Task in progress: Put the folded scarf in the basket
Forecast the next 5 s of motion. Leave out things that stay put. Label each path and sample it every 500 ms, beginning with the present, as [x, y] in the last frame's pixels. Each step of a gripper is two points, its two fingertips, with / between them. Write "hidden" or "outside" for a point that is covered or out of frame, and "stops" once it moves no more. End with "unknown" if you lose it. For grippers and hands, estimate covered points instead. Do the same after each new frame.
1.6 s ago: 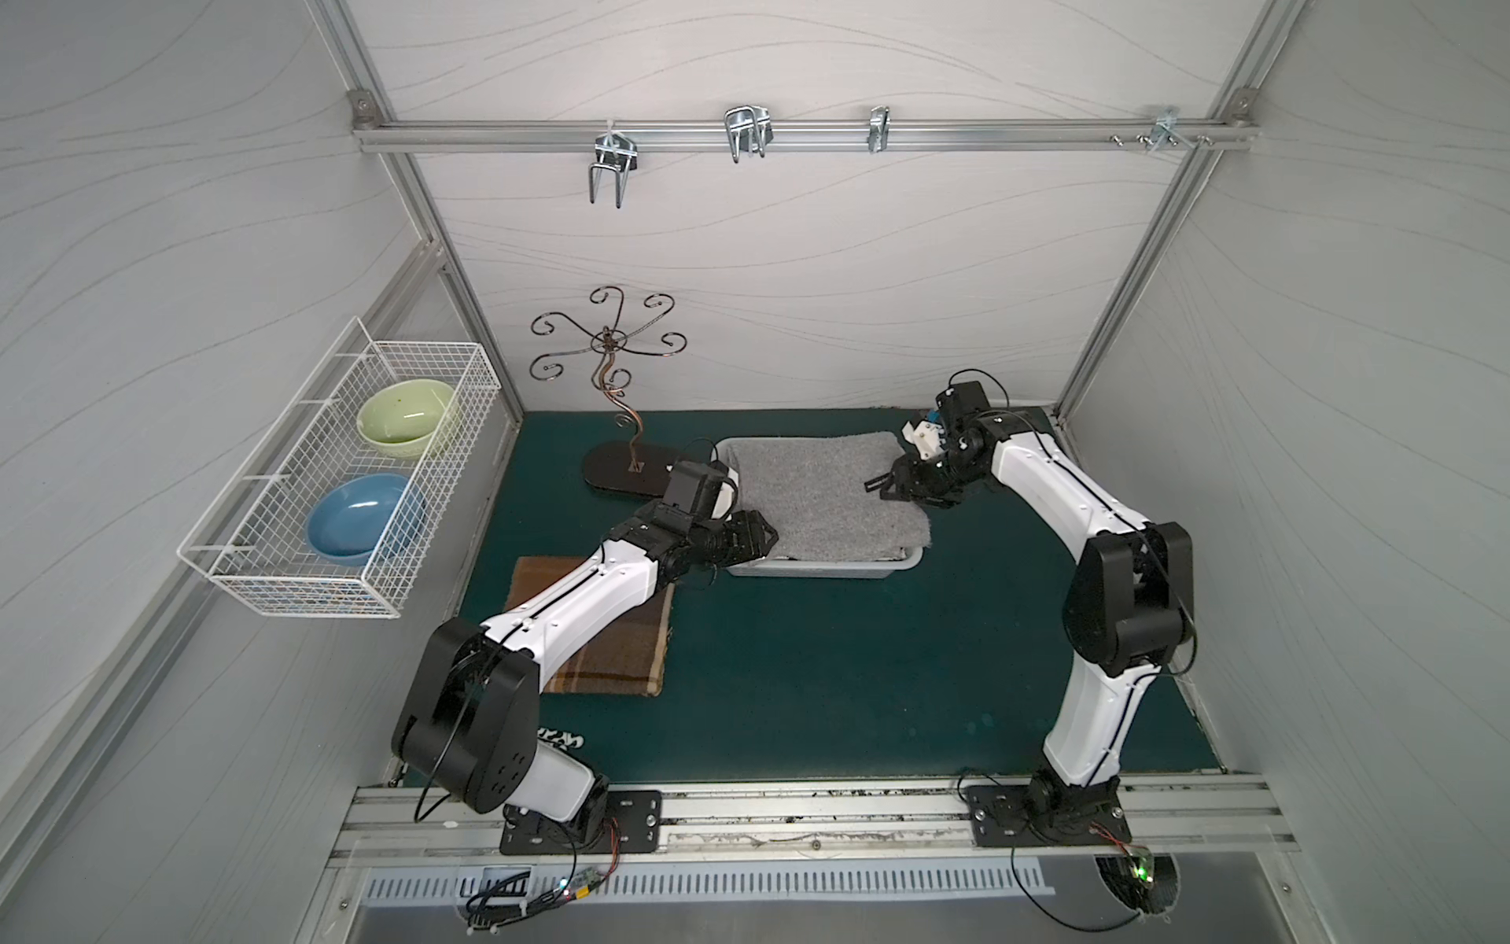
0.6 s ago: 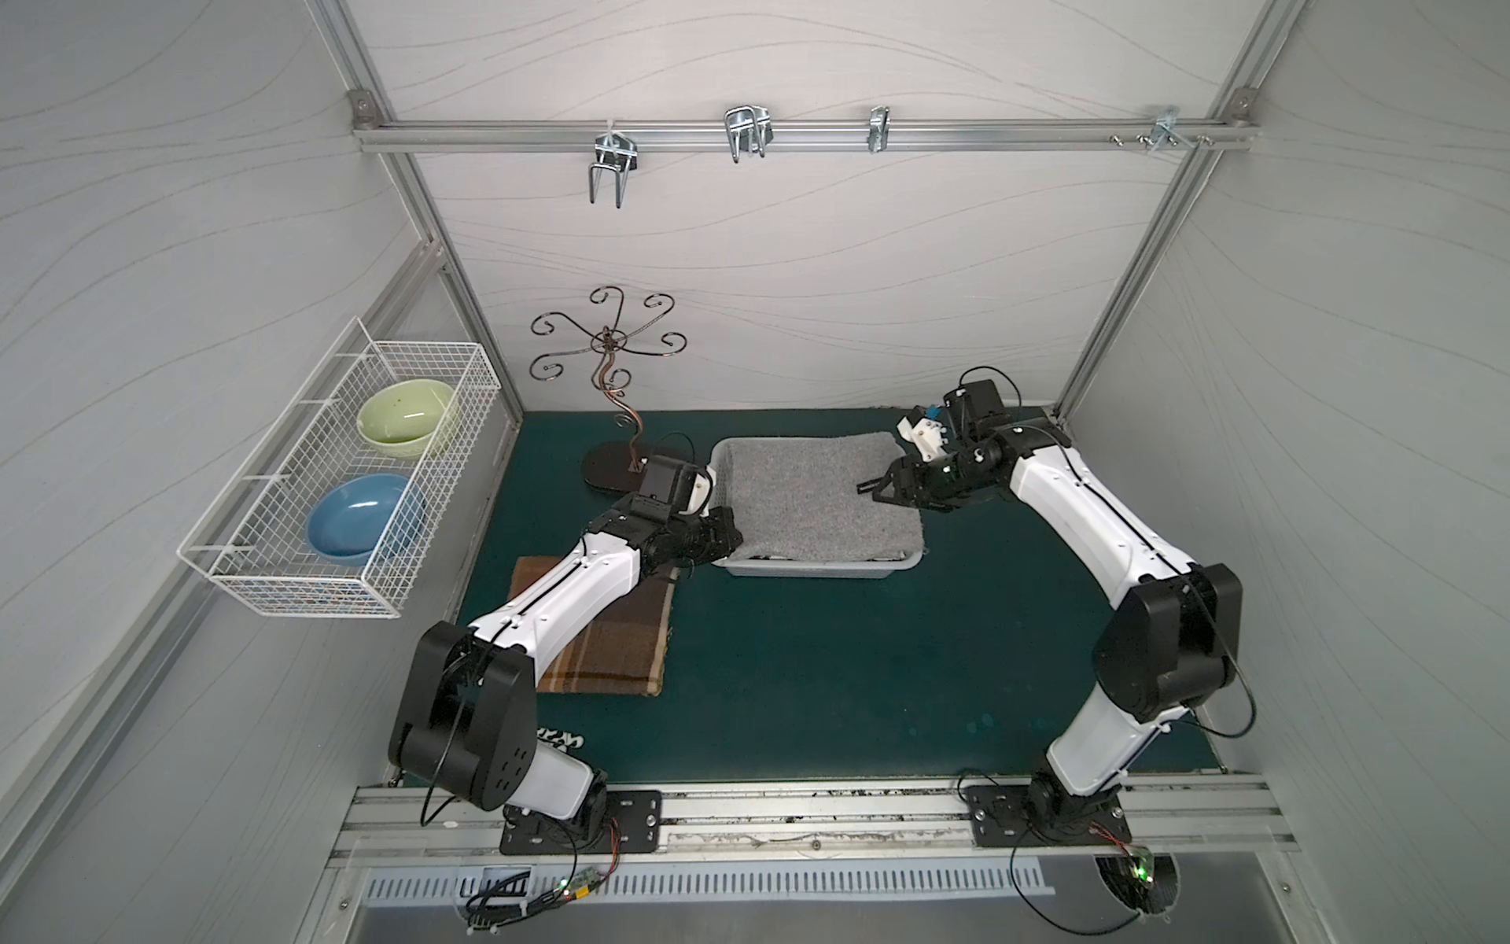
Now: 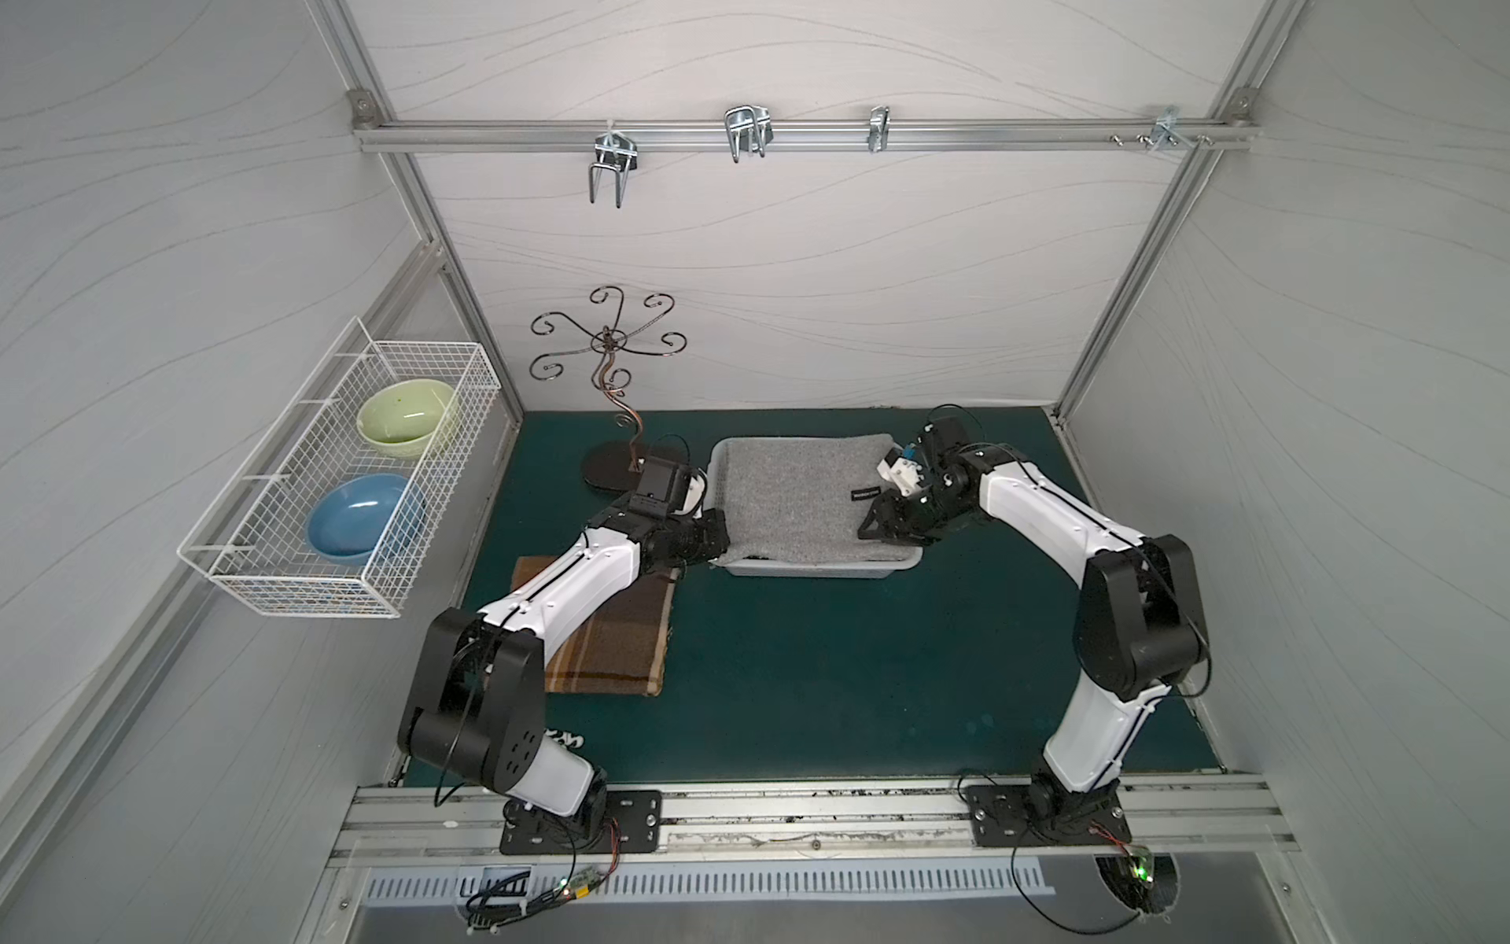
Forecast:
brown plaid folded scarf: [583, 625] [583, 625] [583, 625] [597, 626] [673, 633] [755, 649] [757, 649] [758, 649] [772, 653] [800, 658] [798, 658]
robot's left gripper: [726, 539]/[726, 539] [700, 540]/[725, 535] [634, 630]/[669, 617] [645, 643]/[674, 633] [733, 657]/[762, 653] [810, 678]/[842, 678] [768, 643]/[803, 641] [674, 657]/[710, 648] [669, 653]/[710, 645] [711, 638]/[750, 632] [728, 630]/[757, 624]
robot's right gripper: [860, 534]/[881, 538] [868, 521]/[890, 525] [855, 582]/[879, 579] [857, 625]/[882, 620] [861, 660]/[886, 659] [852, 658]/[881, 659] [843, 663]/[873, 668] [798, 652]/[819, 655] [838, 663]/[840, 663] [851, 662]/[868, 665] [839, 664]/[857, 666]

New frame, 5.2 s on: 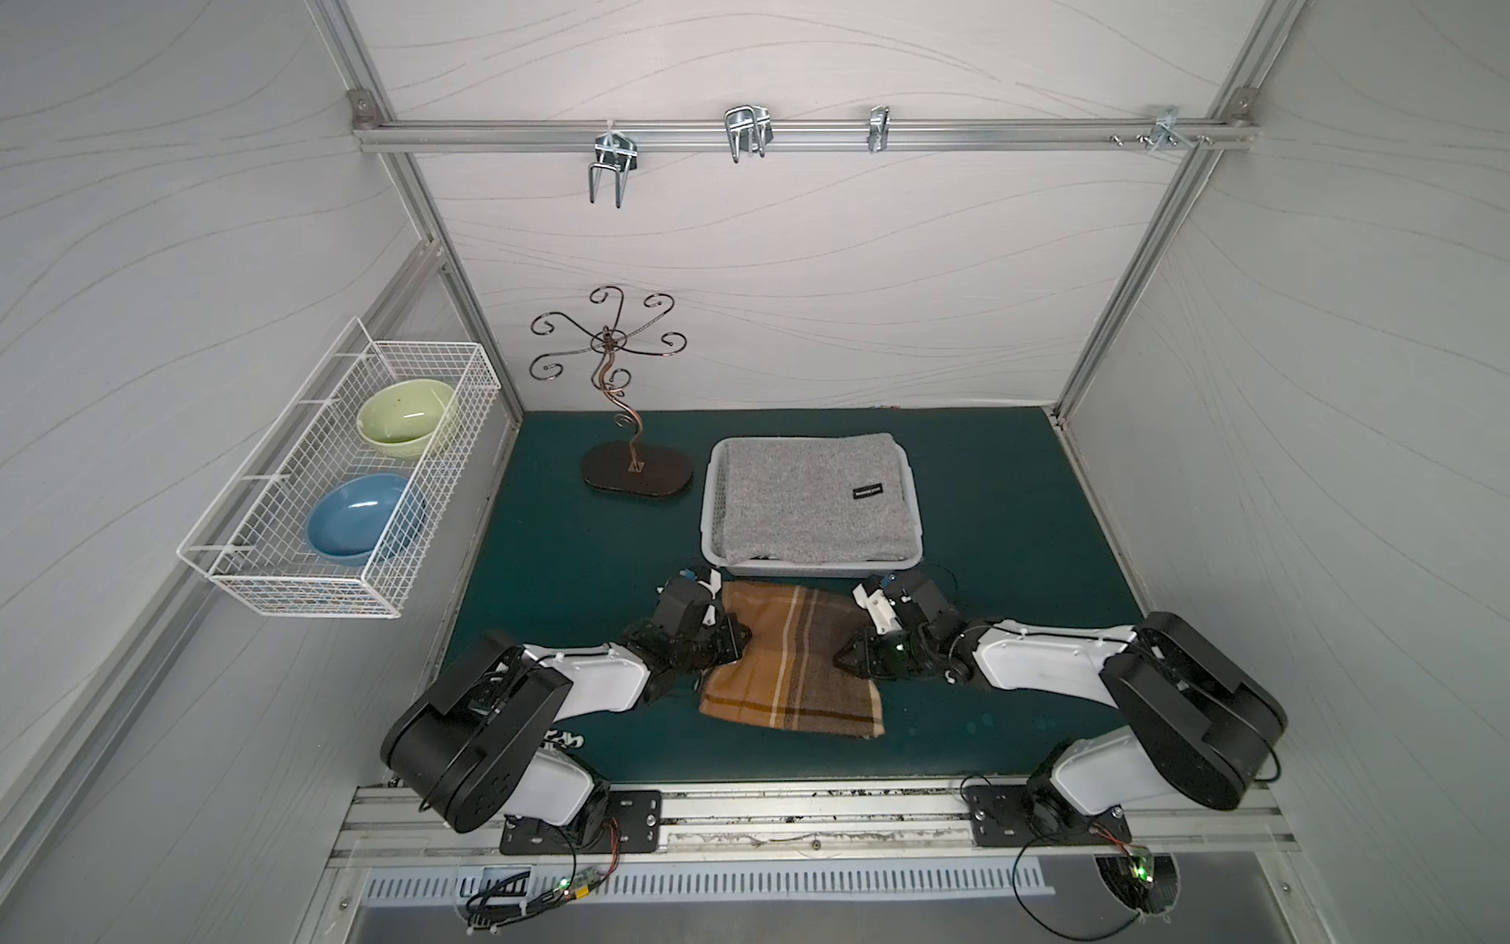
brown plaid folded scarf: [793, 658] [791, 672] [799, 644] [824, 493] [819, 410] [819, 472] [817, 500] stops
robot's left gripper: [748, 636]/[750, 635] [738, 649]/[740, 649] [744, 618]/[746, 617] [778, 464]/[781, 464] [771, 384]/[773, 383] [763, 491]/[765, 490] [756, 495]/[768, 489] [740, 499]/[760, 490] [677, 494]/[707, 483] [612, 556]/[657, 556] [595, 552]/[641, 551]
robot's right gripper: [832, 662]/[840, 663] [835, 674]/[838, 674] [847, 636]/[850, 636] [885, 475]/[888, 475] [865, 400]/[866, 400] [862, 482]/[864, 482] [867, 495]/[876, 498] [876, 500]/[890, 505] [916, 497]/[948, 510] [940, 544]/[989, 543] [946, 546]/[998, 544]

